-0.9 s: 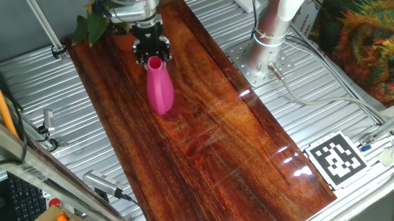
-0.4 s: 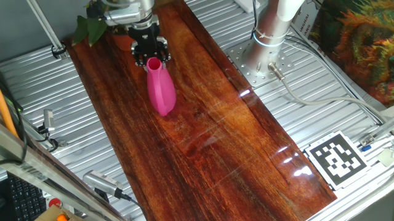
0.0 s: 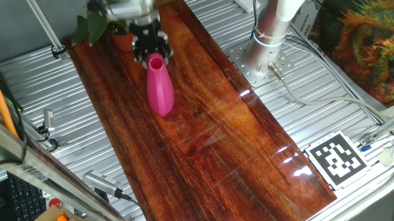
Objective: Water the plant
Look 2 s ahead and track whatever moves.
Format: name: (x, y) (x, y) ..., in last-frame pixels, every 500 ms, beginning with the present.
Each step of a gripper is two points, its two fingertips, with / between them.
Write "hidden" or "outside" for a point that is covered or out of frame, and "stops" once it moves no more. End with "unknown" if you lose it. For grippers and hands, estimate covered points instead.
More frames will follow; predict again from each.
robot gripper: (145, 67)/(166, 63) (144, 66)/(165, 62) (140, 65)/(166, 60) (135, 60)/(166, 58) (137, 58)/(162, 63)

